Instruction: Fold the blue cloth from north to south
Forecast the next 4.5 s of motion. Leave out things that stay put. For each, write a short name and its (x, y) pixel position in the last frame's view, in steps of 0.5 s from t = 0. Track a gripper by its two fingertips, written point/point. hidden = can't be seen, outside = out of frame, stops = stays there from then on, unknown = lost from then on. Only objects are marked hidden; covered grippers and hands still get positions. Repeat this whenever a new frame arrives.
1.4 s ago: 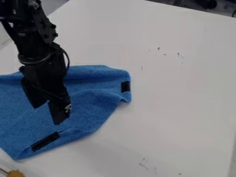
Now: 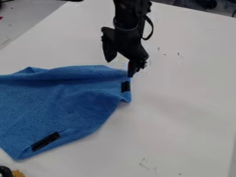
blue cloth: (55, 106) (55, 106) (55, 106) (56, 106) (56, 106) (50, 107) (42, 110) (40, 111) (38, 112) (36, 113)
black robot gripper: (109, 62)/(130, 77) (116, 74)/(137, 87) (124, 87)/(141, 97) (126, 91)/(134, 95) (126, 80)/(129, 81) (90, 78)/(93, 78) (34, 94)/(37, 94) outside outside outside

